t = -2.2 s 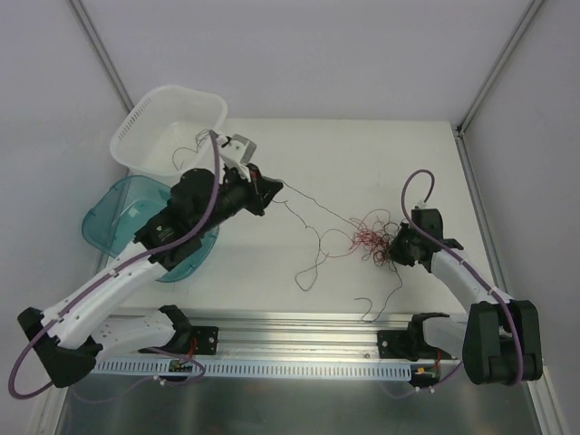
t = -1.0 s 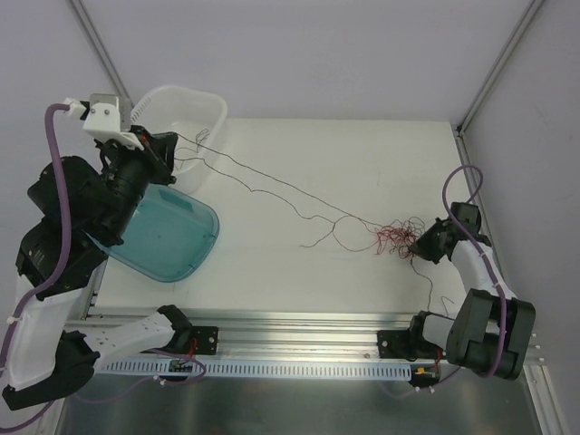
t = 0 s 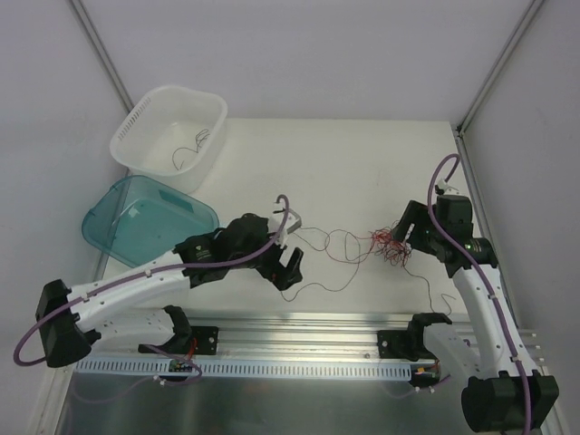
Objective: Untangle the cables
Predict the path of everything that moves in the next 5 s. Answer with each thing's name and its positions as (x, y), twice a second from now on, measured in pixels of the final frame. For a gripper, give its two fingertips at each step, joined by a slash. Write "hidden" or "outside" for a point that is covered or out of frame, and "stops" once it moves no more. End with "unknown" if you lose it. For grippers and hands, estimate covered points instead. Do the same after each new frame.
tangled red and black cables: (381, 247) (381, 247) (381, 247) (375, 247) (363, 249) (342, 257) (331, 249) (337, 232) (335, 237) (328, 246) (329, 247)
thin red cable: (386, 244) (386, 244) (386, 244) (382, 244) (373, 246) (353, 256) (339, 249) (351, 232) (346, 236) (337, 245) (337, 245)
thin red cable: (381, 246) (381, 246) (381, 246) (378, 245) (370, 247) (350, 257) (334, 250) (341, 232) (339, 238) (332, 246) (332, 246)
robot's left gripper: (280, 255)/(301, 277) (356, 246)/(368, 271) (373, 249)/(379, 271) (376, 246)/(381, 263) (359, 255)/(359, 256) (346, 258)/(346, 259) (306, 232)/(307, 233) (279, 224)/(279, 224) (277, 242)/(278, 242) (295, 254)/(296, 254) (295, 251)/(296, 251)
robot's right gripper: (394, 232)/(418, 241) (398, 232)/(421, 242) (392, 235)/(414, 246) (394, 235)/(415, 246) (385, 242)/(406, 253) (355, 247)/(374, 255) (367, 246)/(367, 246) (401, 216)/(401, 216) (389, 227)/(404, 235) (337, 249)/(356, 246) (306, 270)/(320, 263)

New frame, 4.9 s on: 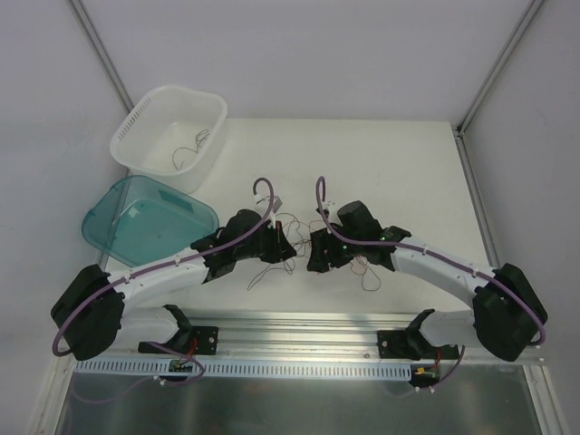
tangled red and black cables: (328, 247) (331, 250) (331, 248) (335, 250) (335, 251) (326, 248) (316, 244) (302, 237) (298, 237) stops
thin red cable: (337, 245) (338, 247) (336, 241) (339, 239) (339, 240) (339, 231) (340, 221) (354, 213) (376, 224) (359, 248) (351, 256)
thin red cable: (332, 246) (334, 249) (335, 248) (339, 250) (339, 251) (327, 247) (315, 244) (304, 238) (303, 238) stops
robot's left gripper: (295, 251)/(296, 252) (285, 244)/(298, 246) (276, 229)/(298, 239) (311, 234)/(327, 255) (333, 242)/(338, 248) (310, 235)/(312, 236) (295, 227)/(297, 228) (270, 236)/(279, 235) (274, 233)/(275, 233) (272, 240)/(272, 240) (273, 243)/(274, 243)
robot's right gripper: (308, 267)/(323, 260) (314, 264)/(314, 264) (334, 187)/(334, 187) (334, 174)/(334, 174) (334, 181)/(334, 181) (402, 161)/(402, 161) (439, 157)/(439, 157) (473, 163)/(473, 163) (524, 155)/(524, 155) (410, 237)/(416, 238) (362, 249)/(386, 248)

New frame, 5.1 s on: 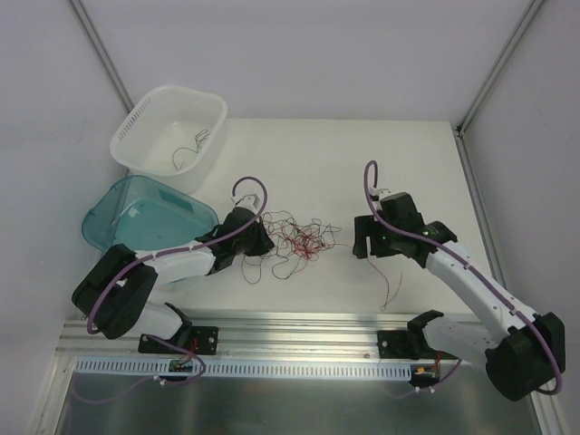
thin red cable: (350, 256) (347, 276) (367, 251) (388, 225) (392, 213) (368, 225) (349, 255) (330, 268) (324, 260) (269, 197) (197, 182)
robot's left gripper: (273, 244)/(273, 244) (273, 245)/(274, 245) (273, 244)/(274, 244) (268, 248)/(269, 248) (269, 246)/(270, 246) (266, 232)/(287, 232) (297, 218)/(316, 239) (326, 225)/(338, 241) (326, 218)/(327, 219) (261, 162)/(261, 163) (166, 157)/(167, 156)
robot's right gripper: (355, 251)/(379, 248) (335, 249)/(355, 243) (337, 259)/(337, 259) (388, 206)/(388, 206) (454, 190)/(454, 190) (400, 198)/(400, 198) (365, 219)/(365, 219) (344, 237)/(344, 237) (341, 244)/(352, 234) (358, 250)/(382, 230) (359, 254)/(385, 236)

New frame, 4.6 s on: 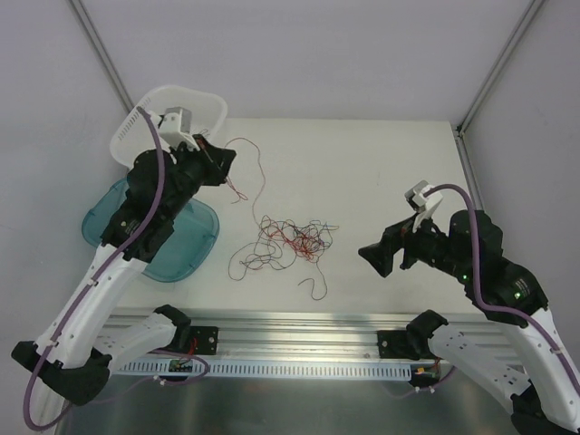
thin red cable: (249, 183) (177, 181) (175, 213) (177, 236) (178, 243) (178, 243) (178, 243) (174, 243) (167, 245) (164, 248) (161, 248)
robot's left gripper: (233, 150)/(234, 150) (147, 162)/(148, 161) (112, 194)/(113, 193) (112, 240)/(124, 229) (153, 214)/(184, 202) (210, 194)/(235, 204) (219, 202)/(227, 206) (214, 189)/(215, 190) (142, 228)/(143, 227) (132, 238)/(155, 218) (172, 207)/(202, 199)
robot's right gripper: (360, 249)/(385, 229) (357, 256)/(383, 238) (352, 260)/(377, 242) (350, 261)/(374, 244) (348, 264)/(371, 247) (345, 265)/(368, 248) (344, 268)/(367, 251) (345, 268)/(368, 251) (347, 269)/(370, 252) (346, 270)/(369, 254) (329, 259)/(353, 253)

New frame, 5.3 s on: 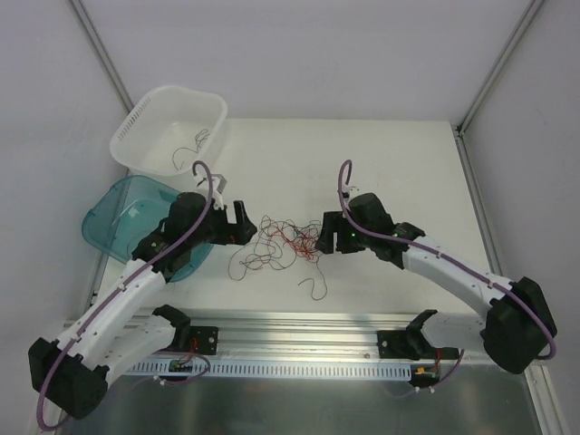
tangled red and black cables: (290, 245) (290, 245) (295, 242) (320, 226) (354, 219) (384, 217) (403, 229) (389, 234) (374, 239) stops
thin red cable: (297, 242) (297, 242) (299, 239) (311, 221) (316, 214) (321, 217) (202, 207) (207, 189) (212, 171) (168, 217) (165, 241)
robot's left gripper: (227, 224)/(255, 227) (259, 240)/(285, 240) (280, 236)/(285, 235) (278, 220)/(278, 220) (245, 208)/(246, 208) (213, 209)/(214, 209) (155, 179)/(156, 179) (205, 175)/(206, 175) (185, 153)/(187, 153) (122, 162)/(123, 162) (129, 219)/(140, 215)
robot's right gripper: (316, 246)/(336, 244) (311, 242)/(325, 242) (311, 241)/(322, 241) (340, 235)/(340, 235) (414, 225)/(414, 225) (437, 206)/(437, 206) (439, 215)/(439, 215) (392, 242)/(404, 247) (373, 245)/(403, 250) (380, 254)/(410, 258) (378, 255)/(408, 258)

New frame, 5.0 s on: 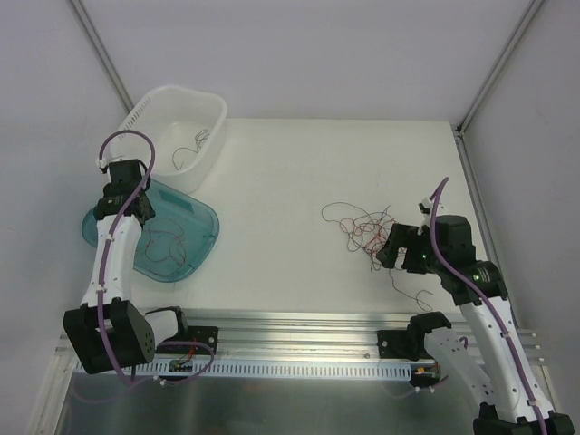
tangled red and black cables: (372, 237) (373, 239) (368, 244) (338, 250) (326, 247) (327, 248) (331, 249) (333, 251) (333, 251) (331, 250) (315, 241)
thin red cable: (163, 252) (163, 252) (163, 252) (160, 251) (144, 243) stops
thin red cable: (165, 241) (167, 246) (166, 246) (161, 244) (150, 237) stops
robot's left gripper: (129, 219)/(140, 215) (147, 223)/(179, 211) (183, 218)/(214, 216) (192, 217)/(221, 217) (236, 226)/(262, 232) (276, 240)/(305, 246) (292, 238)/(320, 244) (309, 239)/(332, 242) (324, 244)/(336, 244) (323, 247)/(324, 247) (260, 236)/(261, 236)
robot's right gripper: (378, 255)/(408, 258) (373, 252)/(403, 257) (362, 245)/(383, 248) (296, 258)/(317, 252) (334, 234)/(359, 233) (335, 232)/(356, 237) (353, 244)/(353, 244) (351, 241)/(351, 241) (349, 243)/(349, 243) (354, 241)/(354, 241) (422, 200)/(422, 200)

